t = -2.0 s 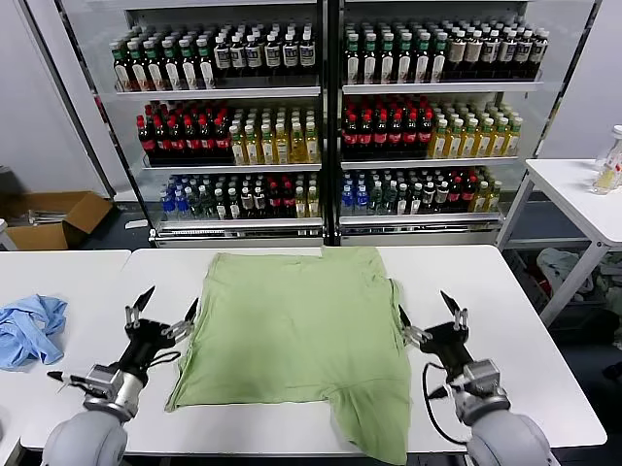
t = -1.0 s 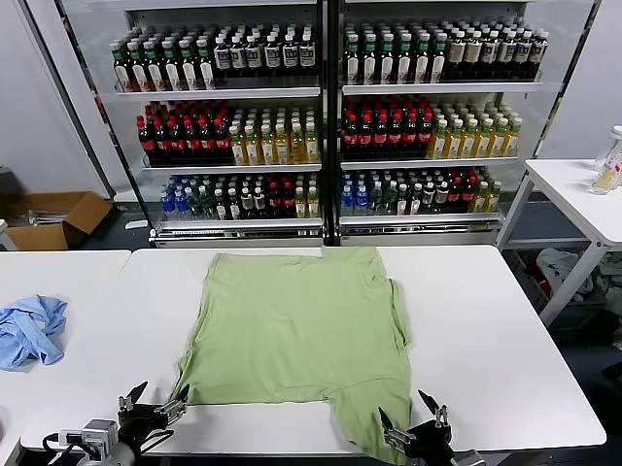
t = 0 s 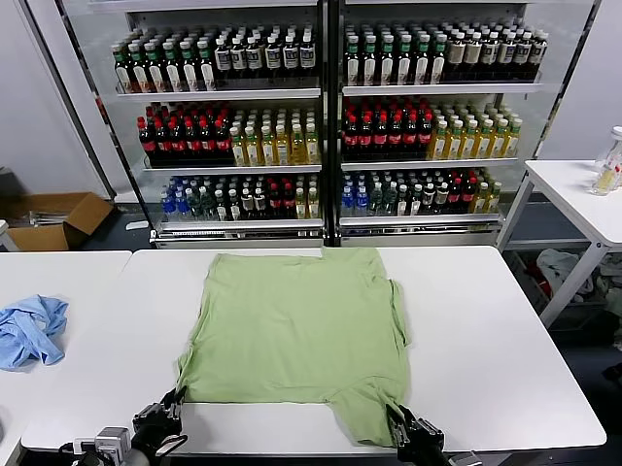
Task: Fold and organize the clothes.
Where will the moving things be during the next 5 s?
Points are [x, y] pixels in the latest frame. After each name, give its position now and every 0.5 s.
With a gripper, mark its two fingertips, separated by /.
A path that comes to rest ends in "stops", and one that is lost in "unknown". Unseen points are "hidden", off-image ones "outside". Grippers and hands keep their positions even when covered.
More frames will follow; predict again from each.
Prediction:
light green shirt: [303, 333] [307, 337] [314, 356] [316, 345] [314, 330] [314, 327] [314, 327] [314, 327] [315, 328] [315, 337] [314, 359]
robot's left gripper: [185, 391]/[188, 391] [192, 394]/[194, 394] [179, 420]/[182, 420] [176, 371]/[179, 371] [198, 344]/[199, 344] [207, 333]/[211, 333] [181, 336]/[205, 336] [182, 361]/[217, 360] [191, 370]/[205, 370] [194, 379]/[196, 379] [178, 409]/[181, 409]
robot's right gripper: [395, 417]/[392, 418] [417, 410]/[414, 411] [428, 428]/[426, 429] [422, 380]/[419, 381] [412, 342]/[409, 342] [407, 340]/[402, 341] [428, 344]/[401, 351] [435, 364]/[399, 371] [420, 373]/[406, 375] [420, 380]/[417, 381] [431, 404]/[422, 406]

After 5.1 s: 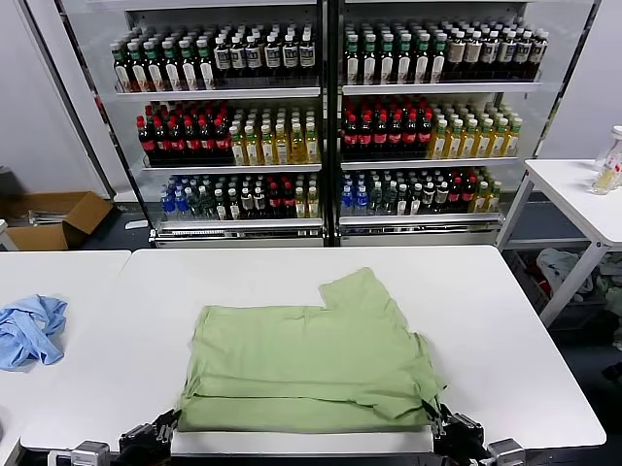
light green shirt: [314, 363] [314, 363] [314, 363] [314, 363] [314, 363] [314, 363] [314, 364] [314, 364] [313, 372] [313, 380] [312, 387]
robot's left gripper: [174, 409]/[182, 409] [155, 355]/[187, 357] [170, 312]/[205, 315] [187, 300]/[219, 303] [195, 302]/[225, 306] [193, 303]/[222, 307] [205, 308]/[218, 310] [211, 307]/[213, 307] [203, 304]/[205, 304] [198, 334]/[200, 334] [196, 355]/[198, 355]
robot's right gripper: [435, 404]/[422, 407] [448, 342]/[411, 351] [413, 281]/[379, 286] [391, 264]/[360, 267] [383, 268]/[353, 271] [380, 271]/[350, 273] [371, 275]/[357, 276] [370, 274]/[368, 274] [387, 279]/[385, 279] [398, 312]/[396, 313] [409, 349]/[406, 350]

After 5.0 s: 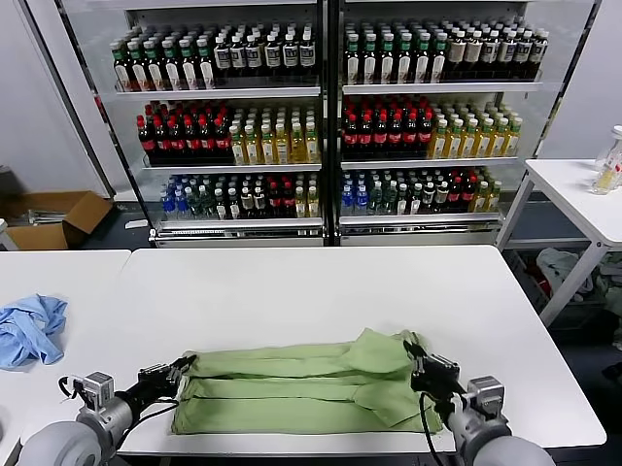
light green shirt: [312, 387] [312, 387] [312, 387] [312, 387] [309, 387] [223, 377] [262, 379] [270, 379] [271, 379] [267, 379] [264, 379]
robot's left gripper: [196, 355]/[198, 355] [186, 355]/[200, 359] [173, 365]/[211, 364] [188, 378]/[209, 375] [193, 369]/[196, 369] [111, 333]/[114, 332] [241, 346]/[243, 346] [301, 334]/[310, 332] [220, 341]/[252, 338] [201, 366]/[232, 365] [222, 369]/[231, 368]
robot's right gripper: [409, 349]/[406, 350] [425, 358]/[409, 362] [438, 360]/[396, 369] [439, 361]/[394, 370] [440, 356]/[395, 366] [442, 356]/[397, 365] [450, 359]/[404, 369] stops

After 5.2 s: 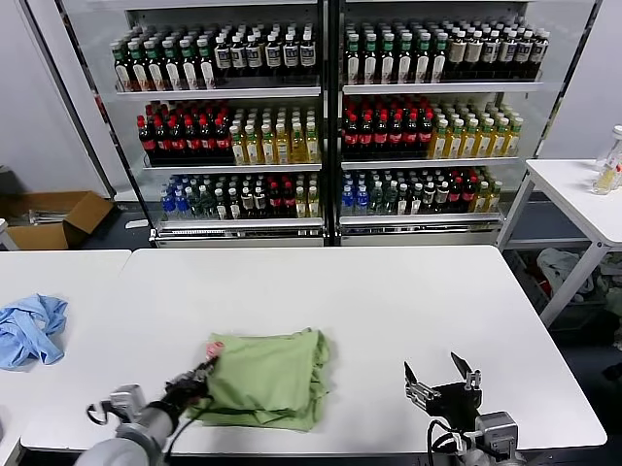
light green shirt: [262, 379] [253, 371] [244, 362] [234, 354] [249, 359] [256, 360] [270, 356] [307, 345] [333, 339] [338, 340] [338, 340]
robot's left gripper: [218, 359]/[221, 359] [96, 315]/[99, 314] [179, 308]/[181, 307] [283, 325]/[287, 324] [274, 301]/[300, 299] [195, 305]/[236, 305] [177, 310]/[220, 310] [171, 303]/[215, 306] [181, 289]/[226, 300] [192, 270]/[233, 289] [181, 269]/[223, 280]
robot's right gripper: [450, 358]/[405, 367] [447, 353]/[402, 361] [449, 355]/[404, 362] [448, 353]/[404, 361] [424, 340]/[382, 348] [340, 350]/[304, 358] [311, 361]/[294, 365] [329, 346]/[326, 346] [388, 319]/[382, 321] [428, 296]/[400, 306] [456, 268]/[418, 280]

